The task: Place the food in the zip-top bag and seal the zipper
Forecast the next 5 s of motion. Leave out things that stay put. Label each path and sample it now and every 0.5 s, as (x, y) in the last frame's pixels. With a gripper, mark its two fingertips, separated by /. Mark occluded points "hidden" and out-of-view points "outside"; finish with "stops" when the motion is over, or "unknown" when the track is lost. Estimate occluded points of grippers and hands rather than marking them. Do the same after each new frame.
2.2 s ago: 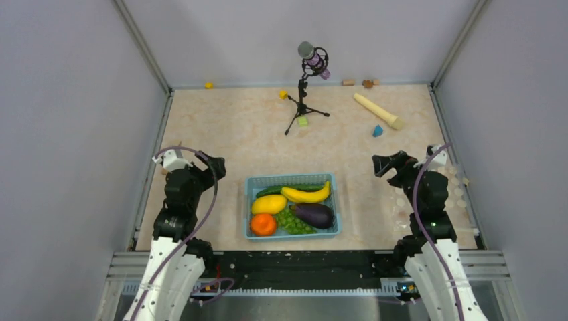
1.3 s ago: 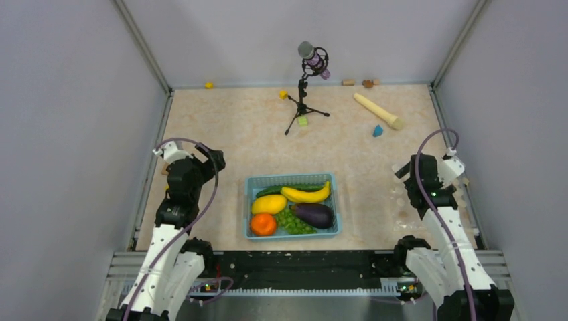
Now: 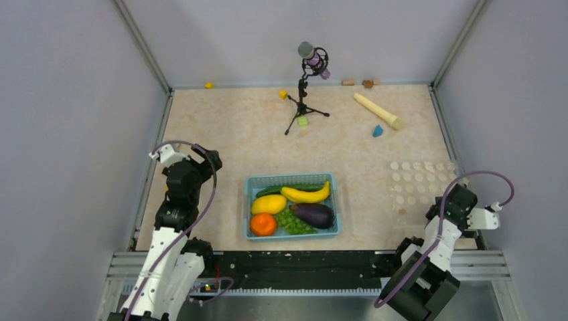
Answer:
clear dotted zip-top bag: (426, 193) (422, 186) (412, 180) (384, 175) (354, 177) (344, 176) (347, 173) (346, 173) (344, 173) (343, 173) (343, 168)
robot's left gripper: (196, 166)/(215, 152) (195, 167)/(214, 152) (197, 166)/(216, 152) (225, 158)/(242, 150) (276, 159)/(292, 162) (304, 170)/(320, 175) (324, 167)/(337, 171) (339, 164)/(339, 164) (334, 164)/(334, 164) stops
robot's right gripper: (445, 207)/(448, 229) (442, 215)/(442, 216) (439, 196)/(439, 197) (408, 158)/(409, 158) (346, 163)/(347, 163) (331, 150)/(331, 151) (333, 148)/(333, 149) (333, 150)/(333, 150) (341, 153)/(359, 156) (338, 162)/(355, 162) (349, 157)/(350, 157)

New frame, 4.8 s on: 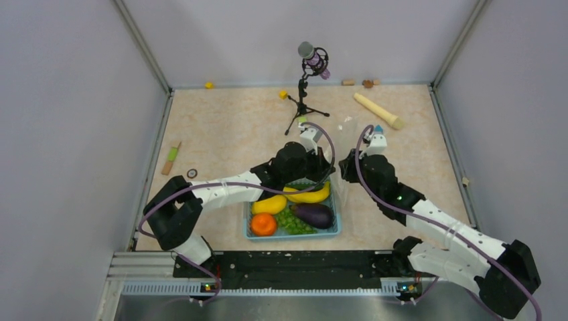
clear dotted zip-top bag: (343, 171) (343, 164) (347, 161) (361, 171) (378, 174) (372, 183) (368, 182) stops
light blue basket: (292, 207) (292, 207) (292, 207) (292, 207) (292, 207) (292, 207) (292, 207) (292, 207) (297, 209) (302, 214) (306, 218)
yellow banana bunch: (306, 193) (306, 193) (306, 193) (306, 193) (306, 193) (306, 193) (306, 193) (306, 193) (314, 198) (322, 205) (328, 211)
purple eggplant: (313, 215) (313, 215) (313, 215) (313, 215) (313, 215) (313, 215) (313, 215) (313, 215) (319, 219) (324, 226) (328, 232)
yellow mango: (269, 205) (269, 205) (269, 205) (269, 205) (269, 205) (269, 205) (269, 205) (269, 205) (275, 206) (281, 209) (285, 211)
orange fruit: (263, 224) (263, 224) (263, 224) (263, 224) (263, 224) (263, 224) (263, 224) (263, 224) (268, 225) (272, 228) (275, 229)
green grape bunch: (295, 223) (295, 223) (295, 223) (295, 223) (295, 223) (295, 223) (295, 223) (295, 223) (299, 225) (302, 230) (305, 234)
dark green cucumber: (289, 189) (289, 189) (289, 189) (289, 189) (289, 189) (289, 189) (289, 189) (289, 189) (298, 190) (305, 194) (312, 199)
robot's left gripper: (335, 169)/(335, 169) (320, 155)/(320, 155) (319, 153)/(319, 153) (331, 165)/(345, 173) (357, 159)/(369, 173) (299, 165)/(320, 175) (272, 184)/(295, 184) (278, 189)/(298, 187) (291, 192)/(306, 192) (300, 198)/(313, 199) (305, 202)/(315, 204)
robot's right gripper: (340, 161)/(347, 161) (373, 153)/(374, 153) (392, 166)/(393, 167) (379, 169)/(380, 169) (406, 157)/(407, 157) (367, 169)/(368, 169) (365, 166)/(366, 166) stops

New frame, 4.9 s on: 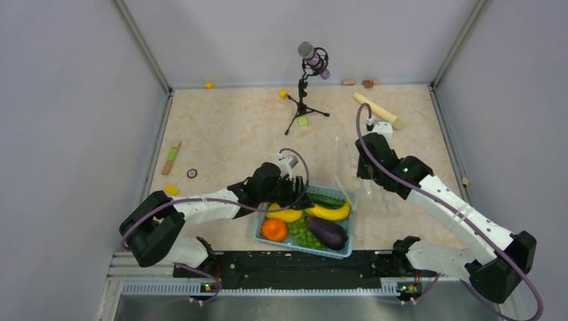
clear dotted zip-top bag: (367, 180) (367, 179) (367, 179) (367, 177) (367, 174) (366, 173) (362, 173) (357, 172) (351, 171) (351, 172) (358, 172)
light blue basket: (305, 218) (311, 220) (318, 221) (317, 218) stops
yellow banana bunch: (328, 211) (335, 213) (342, 215) (333, 200) (323, 186) (322, 173) (333, 165) (342, 166) (352, 168) (358, 171) (366, 173)
purple eggplant: (328, 231) (333, 233) (336, 236) (337, 233) (338, 229) stops
yellow mango: (284, 211) (292, 210) (298, 208) stops
orange fruit: (274, 230) (280, 227) (285, 223) stops
green grape bunch: (304, 234) (310, 234) (313, 234) (314, 232) stops
dark green cucumber: (311, 199) (319, 199) (327, 200) (325, 198) (323, 196) stops
robot's left gripper: (304, 203)/(314, 205) (314, 199)/(323, 202) (324, 198)/(325, 198) (320, 191)/(320, 191) (304, 172)/(305, 173) (299, 169)/(299, 169) (312, 157)/(312, 157) (323, 157)/(323, 157) (335, 160)/(335, 160) (336, 155)/(342, 164) (318, 153)/(333, 169)
robot's right gripper: (363, 166)/(364, 166) (363, 165)/(364, 165) (363, 164)/(364, 164) (364, 163)/(365, 163) (366, 162)/(367, 162) (365, 162)/(366, 162) (362, 161)/(363, 161) (353, 162)/(354, 162) (343, 163)/(344, 163) (342, 161)/(342, 161) (368, 155)/(369, 156)

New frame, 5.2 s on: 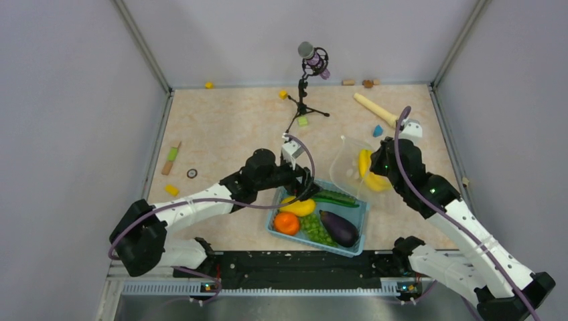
light blue basket: (317, 215) (309, 210) (304, 206) stops
purple eggplant: (339, 228) (331, 220) (325, 215) (323, 214) (323, 214) (321, 209) (319, 203) (319, 182) (329, 167) (338, 171) (348, 180)
yellow mango: (297, 206) (286, 205) (279, 204) stops
orange fruit: (287, 223) (279, 224) (274, 224) stops
green grape bunch: (316, 230) (309, 225) (304, 222) stops
dark green cucumber: (322, 195) (310, 192) (302, 190) stops
robot's left gripper: (307, 174)/(322, 188) (297, 188)/(315, 198) (263, 178)/(287, 179) (301, 190)/(307, 214) (320, 200)/(317, 222) (323, 204)/(321, 222) (317, 195)/(317, 213) (307, 171)/(317, 187) (326, 159)/(335, 175) (325, 169)/(335, 184) (330, 165)/(342, 185)
robot's right gripper: (374, 154)/(374, 155) (374, 154)/(375, 155) (374, 154)/(375, 155) (371, 156)/(372, 156) (370, 157)/(371, 157) (367, 158)/(368, 158) (369, 158)/(370, 158) (369, 158)/(370, 158) (368, 158)/(369, 158) (365, 160)/(365, 160) (360, 160)/(361, 160)

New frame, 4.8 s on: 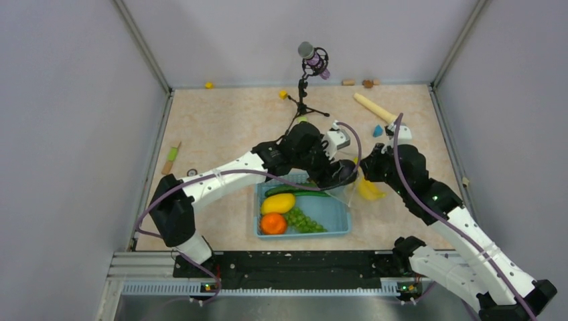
purple eggplant: (340, 175) (361, 188) (364, 187) (365, 188) (365, 188) (365, 190) (364, 191) stops
yellow mango: (278, 204) (278, 204) (278, 204) (278, 204) (278, 204) (278, 204) (278, 204) (279, 203) (279, 204) (282, 196) (314, 176)
robot's left gripper: (329, 166)/(340, 184) (327, 164)/(341, 184) (298, 159)/(319, 173) (277, 161)/(301, 172) (268, 164)/(292, 174) (270, 180)/(293, 190) (269, 195)/(290, 206) (272, 197)/(291, 208) (275, 200)/(288, 208) (273, 186)/(288, 193) (315, 173)/(325, 184)

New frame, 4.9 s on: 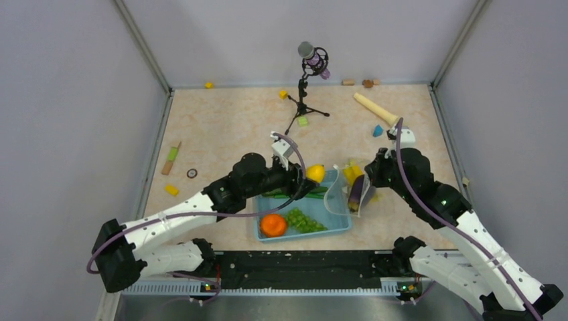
yellow mango: (310, 176) (341, 179) (350, 181) (353, 183) stops
robot's left gripper: (307, 173)/(318, 184) (343, 174)/(348, 188) (351, 178)/(357, 192) (347, 171)/(359, 189) (330, 167)/(347, 184) (294, 172)/(316, 182) (268, 199)/(292, 209) (263, 218)/(285, 229) (265, 221)/(284, 231) (270, 220)/(288, 232) (276, 222)/(295, 235)

